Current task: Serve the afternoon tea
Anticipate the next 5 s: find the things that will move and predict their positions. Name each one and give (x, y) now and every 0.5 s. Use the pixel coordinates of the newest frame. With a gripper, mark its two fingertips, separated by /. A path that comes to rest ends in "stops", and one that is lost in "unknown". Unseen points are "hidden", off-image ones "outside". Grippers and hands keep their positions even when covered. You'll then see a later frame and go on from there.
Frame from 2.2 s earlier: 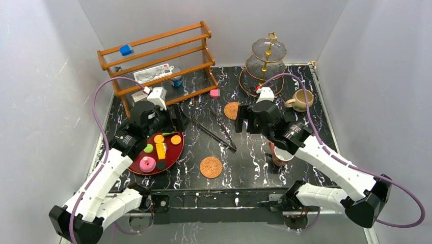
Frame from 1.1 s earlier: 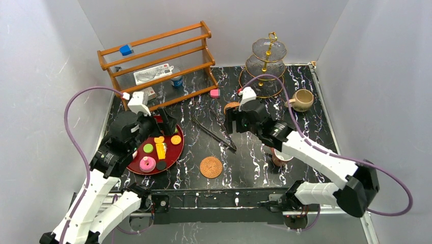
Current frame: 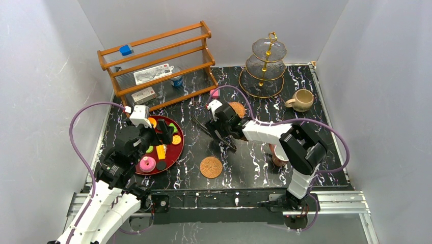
metal tongs: (216, 131) (216, 131) (216, 131) (216, 132) (217, 133) (221, 133) (223, 131) (218, 131) (203, 133) (192, 134) (189, 134)
robot's left gripper: (153, 125)/(173, 126) (153, 125)/(173, 126) (153, 125)/(172, 126) (153, 125)/(172, 126) (152, 125)/(172, 126) (152, 125)/(172, 126) (152, 125)/(172, 126) (152, 125)/(172, 126) (147, 125)/(167, 125) (139, 125)/(159, 124) (137, 125)/(158, 124)
robot's right gripper: (213, 135)/(226, 125) (213, 135)/(226, 126) (214, 135)/(225, 127) (214, 136)/(226, 127) (216, 135)/(225, 128) (219, 135)/(229, 129) (221, 133)/(230, 127) (217, 133)/(226, 128) (200, 138)/(209, 132) (194, 137)/(201, 128) (193, 139)/(198, 129)

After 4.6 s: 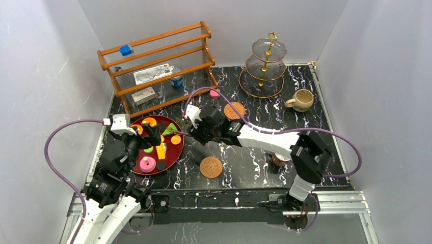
metal tongs: (190, 133) (188, 134) (187, 134) (189, 130) (191, 125) (209, 105) (233, 77) (252, 62) hidden hidden hidden
green cake slice: (171, 129) (170, 129) (169, 129) (171, 122) (172, 115) (193, 87) (223, 56) (248, 41) (257, 42) (259, 45) (260, 46)
robot's right gripper: (194, 138)/(200, 129) (192, 140)/(197, 130) (191, 139)/(195, 131) (191, 137)/(194, 130) (194, 130)/(198, 123) (210, 111)/(216, 106) (233, 81)/(241, 78) (253, 65)/(262, 63) (260, 68)/(269, 67) stops

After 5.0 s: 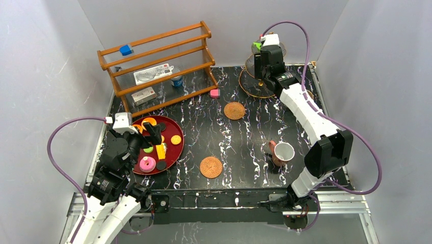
metal tongs: hidden hidden hidden (240, 100) (209, 123) (193, 139) (186, 143) stops
robot's right gripper: (259, 70)/(270, 69) (260, 71)/(272, 70) (260, 78)/(271, 77) (238, 104)/(248, 101) (207, 130)/(215, 125) (190, 147)/(198, 140) (186, 147)/(194, 141) stops

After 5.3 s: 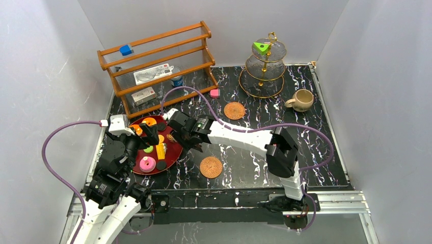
metal tongs: (185, 143) (198, 113) (240, 81) (273, 66) (284, 61) (282, 59) (282, 59) hidden hidden (287, 72) (271, 89)
round orange biscuit: (172, 137) (182, 101) (232, 63) (269, 49) (283, 44) (282, 42) (281, 42) (279, 43) hidden (276, 48) (276, 48)
robot's right gripper: (185, 146)/(191, 139) (196, 116)/(203, 111) (238, 83)/(247, 81) (270, 71)/(280, 70) (282, 66)/(292, 65) (280, 63)/(289, 63) (280, 61)/(289, 61) (277, 62)/(288, 62) (279, 62)/(290, 62) (283, 72)/(293, 73) (265, 88)/(274, 88)

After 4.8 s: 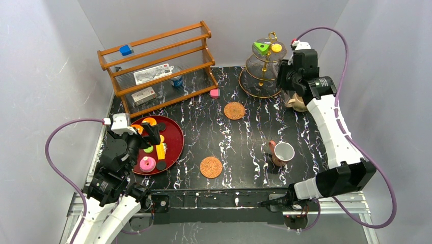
metal tongs: (285, 84) (245, 99) (208, 120) (183, 144) (175, 152) (174, 153) (175, 153) (177, 149) (190, 131) (225, 97) (258, 77)
yellow rectangular cake: (161, 151) (161, 151) (161, 151) (161, 151) (160, 151) (160, 151) (159, 151) (161, 149) (173, 129) (208, 90) (245, 68)
robot's left gripper: (137, 126)/(157, 124) (137, 126)/(158, 124) (134, 127)/(155, 124) (130, 128)/(151, 124) (128, 129)/(149, 125) (128, 129)/(149, 125) (128, 129)/(149, 125) (129, 129)/(149, 125) (130, 129)/(151, 125) stops
robot's right gripper: (275, 81)/(285, 82) (241, 102)/(249, 100) (207, 123)/(214, 120) (181, 155)/(189, 150) (174, 158)/(183, 152) (176, 159)/(184, 153) (176, 159)/(183, 154) (176, 153)/(182, 149) (188, 135)/(195, 131) (225, 97)/(232, 95) (264, 72)/(272, 71)

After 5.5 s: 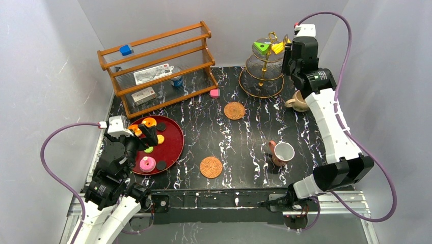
metal tongs: (289, 59) (286, 61) (282, 63) (283, 64) (285, 67) (269, 87) (234, 109) (200, 133) (188, 140) (181, 144) (174, 147)
yellow rectangular cake: (279, 47) (275, 50) (272, 54) stops
robot's left gripper: (134, 128)/(154, 125) (134, 128)/(154, 125) (134, 128)/(154, 125) (134, 128)/(154, 125) (134, 128)/(154, 125) (134, 128)/(155, 125) (134, 128)/(155, 125) (131, 128)/(151, 125) (123, 131)/(144, 125) stops
robot's right gripper: (286, 63)/(295, 64) (283, 63)/(291, 63) (278, 65)/(290, 66) (280, 65)/(292, 67) (280, 68)/(291, 69) (261, 86)/(271, 86) (223, 109)/(231, 106) (195, 137)/(203, 132) (180, 149)/(187, 141) (179, 152)/(186, 142) (177, 154)/(183, 145)

